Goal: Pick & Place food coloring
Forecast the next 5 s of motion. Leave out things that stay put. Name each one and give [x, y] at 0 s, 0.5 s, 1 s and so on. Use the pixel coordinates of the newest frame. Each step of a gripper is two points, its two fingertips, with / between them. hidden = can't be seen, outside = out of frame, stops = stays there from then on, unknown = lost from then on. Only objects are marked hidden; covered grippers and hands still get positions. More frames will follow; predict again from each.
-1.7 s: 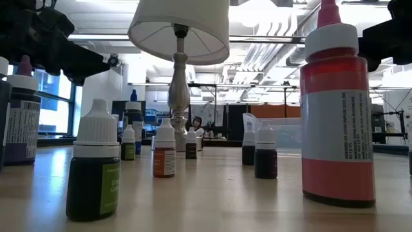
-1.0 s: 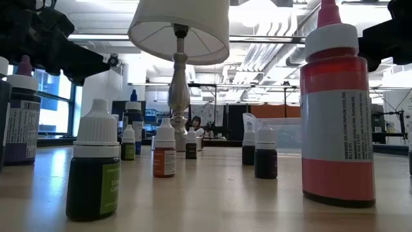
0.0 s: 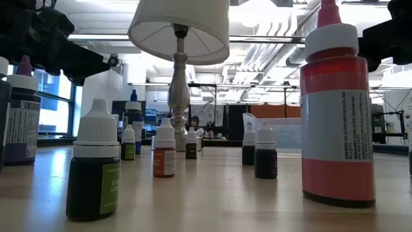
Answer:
robot's left gripper: [109, 72]/[103, 65] [109, 71]/[103, 63] [113, 40]/[107, 30] [124, 84]/[122, 77] [134, 104]/[134, 98] [134, 104]/[134, 98] [137, 100]/[137, 96] [137, 98]/[137, 97] [136, 97]/[136, 96] [136, 100]/[136, 97] [146, 95]/[146, 91]
robot's right gripper: [363, 35]/[347, 43] [363, 35]/[347, 43] [363, 35]/[347, 43] [363, 36]/[347, 41] [363, 1]/[347, 9] [337, 9]/[329, 18] [293, 17]/[288, 26] [263, 15]/[261, 21] [262, 17]/[261, 23] stops

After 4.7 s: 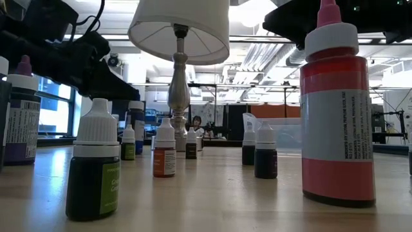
large blue food coloring bottle: [135, 124] [136, 124] [140, 124] [161, 99] [201, 75] [255, 63] [261, 86] [266, 105] hidden hidden hidden
robot's left gripper: [138, 97]/[138, 93] [148, 104]/[149, 101] [157, 98]/[157, 97] [178, 69]/[178, 69] [218, 48]/[218, 48] [270, 36]/[270, 35] [289, 54]/[289, 54] [275, 83]/[277, 83] [274, 79]/[280, 79] outside outside
robot's right gripper: [262, 18]/[261, 24] [262, 19]/[261, 24] [262, 22]/[261, 28] [262, 24]/[261, 30] [262, 26]/[261, 32] [267, 24]/[267, 28] [290, 7]/[290, 14] [293, 8]/[291, 14] [293, 9]/[291, 15] [282, 40]/[283, 45] [254, 88]/[260, 92]

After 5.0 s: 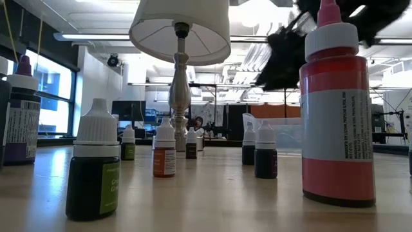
large blue food coloring bottle: hidden hidden hidden hidden [278, 144] [293, 143] [299, 142] [301, 143] [301, 142] [301, 142] [298, 108]
clear plastic bin: [303, 133] [303, 133] [303, 133] [304, 133] [308, 132] [318, 132] [324, 133] stops
robot's right gripper: [254, 88]/[260, 92] [257, 118]/[266, 119] [267, 129]/[278, 131] [266, 140]/[276, 144] [271, 149]/[282, 154] [286, 138]/[292, 141] [296, 135]/[299, 137] [286, 104]/[290, 104] [289, 141]/[293, 139] [291, 151]/[295, 150] [290, 117]/[292, 117]

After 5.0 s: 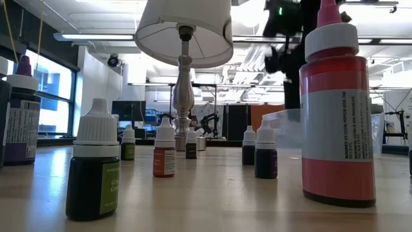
large blue food coloring bottle: [298, 108] [299, 85] [285, 106] [268, 116] [265, 119] [262, 122] [259, 124] [259, 124] [259, 123] [259, 123] hidden
large pink food coloring bottle: [336, 108] [336, 108] [336, 108] [336, 108] [336, 108] [336, 108] [336, 108] [336, 108] [336, 108] [336, 108] [312, 93]
clear plastic bin: [323, 133] [323, 133] [320, 133] [309, 133] [307, 133] stops
robot's left gripper: outside outside outside outside outside outside outside outside [55, 10]/[44, 8] outside outside
robot's right gripper: [290, 117]/[292, 117] [278, 78]/[286, 79] [268, 111]/[272, 110] [252, 110]/[258, 106] [246, 109]/[251, 104] [243, 112]/[248, 107] [244, 76]/[250, 72] [223, 36]/[216, 44] outside outside/[253, 13] [309, 12]/[262, 48]

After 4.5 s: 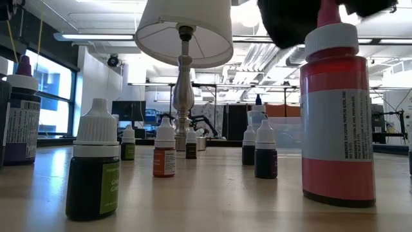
large pink food coloring bottle: [336, 108] [312, 93] [287, 79] [270, 80] [265, 106] [259, 119] [256, 122] [256, 122] [278, 142] stops
robot's right gripper: outside/[253, 13] [309, 12]/[262, 48] [302, 58]/[273, 73] outside [251, 84]/[257, 84] [244, 106]/[250, 104] [240, 114]/[249, 112] [217, 36]/[224, 41] [258, 97]/[262, 95] [310, 132]/[310, 129] [308, 133]/[307, 135]

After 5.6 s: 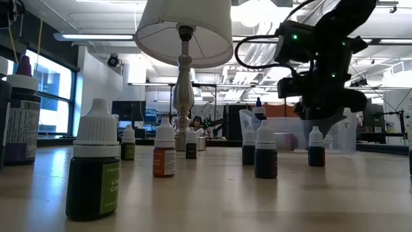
large blue food coloring bottle: [259, 124] [250, 124] [248, 124] [247, 124] [247, 124] [247, 124] [242, 124] [238, 125] [238, 125] [236, 125] [231, 125]
large pink food coloring bottle: [276, 142] [259, 140] [267, 124] [284, 127] [289, 143] [292, 144] [289, 140] [275, 116] [262, 84] [254, 109] [248, 119]
clear plastic bin: [298, 133] [288, 133] [286, 133] [284, 133] [284, 133] [284, 133] [278, 132] [273, 133] [273, 133] [272, 133] [268, 133]
robot's right gripper: [311, 154]/[306, 152] [298, 142]/[297, 142] [276, 96]/[276, 97] [274, 100]/[274, 101] [276, 101]/[275, 104] [267, 128]/[271, 129] [280, 147]/[282, 148] [260, 117]/[261, 119] [247, 76]/[251, 79] [242, 106]/[248, 106] [238, 111]/[247, 112]

